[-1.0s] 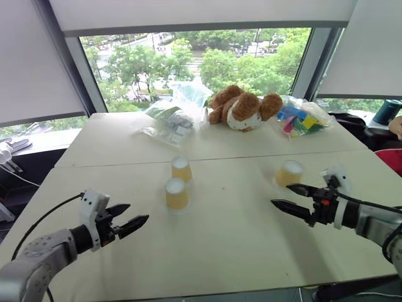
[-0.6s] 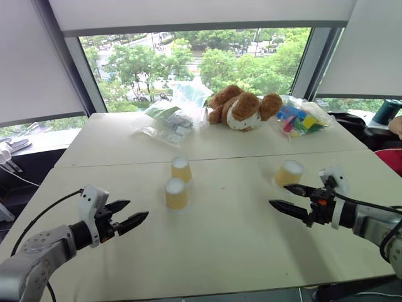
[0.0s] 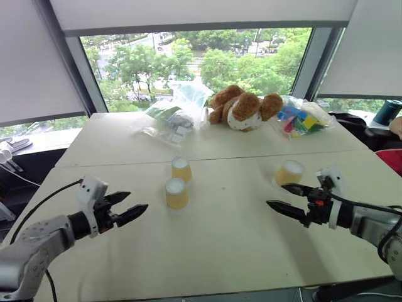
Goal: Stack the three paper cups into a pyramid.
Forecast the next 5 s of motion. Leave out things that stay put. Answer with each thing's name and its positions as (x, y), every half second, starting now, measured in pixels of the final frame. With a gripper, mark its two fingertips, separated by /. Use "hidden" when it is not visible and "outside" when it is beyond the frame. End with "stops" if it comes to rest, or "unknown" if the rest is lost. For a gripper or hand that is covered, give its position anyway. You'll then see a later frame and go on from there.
yellow paper cup: (177, 195) (177, 195) (180, 197) (210, 199) (227, 200) stops
yellow paper cup: (182, 171) (182, 171) (182, 171) (182, 171) hidden (182, 171) (182, 171) (182, 169) (192, 189) (200, 198) (200, 199)
left gripper: (148, 204)/(131, 193) (183, 194)/(168, 178) (186, 192)/(175, 181) (220, 200)/(207, 181) (222, 191)/(207, 170) (180, 173)/(160, 160) (192, 170)/(175, 159) (190, 167)/(175, 157) (200, 186)/(185, 175) (210, 198)/(194, 182) (204, 204)/(185, 184)
right gripper: (266, 201)/(281, 186) (253, 202)/(267, 184) (255, 202)/(270, 184) (265, 204)/(281, 187) (270, 206)/(288, 191) (268, 201)/(285, 186) (265, 202)/(283, 187) (267, 202)/(284, 187) (269, 205)/(286, 187) (269, 205)/(287, 187) (276, 200)/(296, 184)

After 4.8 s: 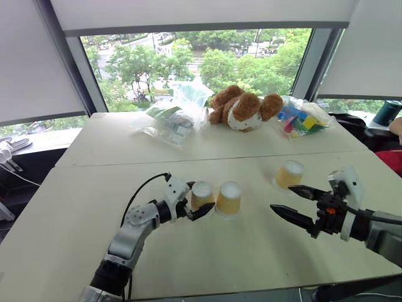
yellow paper cup: (202, 199) (197, 200) (194, 200) stops
yellow paper cup: (288, 176) (288, 176) (288, 176) (285, 175) (284, 174) (256, 165) (220, 165) (212, 176) (209, 180) stops
left gripper: (215, 203)/(197, 182) (186, 206)/(168, 187) (187, 216)/(171, 193) (192, 225)/(176, 199) (196, 227)/(178, 198) (182, 219)/(165, 192) (169, 213)/(153, 188) (172, 216)/(155, 191) (173, 217)/(157, 192) stops
right gripper: (269, 205)/(288, 187) (285, 191)/(308, 180) (290, 185)/(314, 175) (282, 174)/(305, 167) (276, 167)/(295, 163) (249, 160)/(267, 151) (212, 162)/(229, 148) (204, 175)/(220, 159) (200, 180)/(215, 161) (199, 178)/(212, 158) (199, 168)/(212, 147)

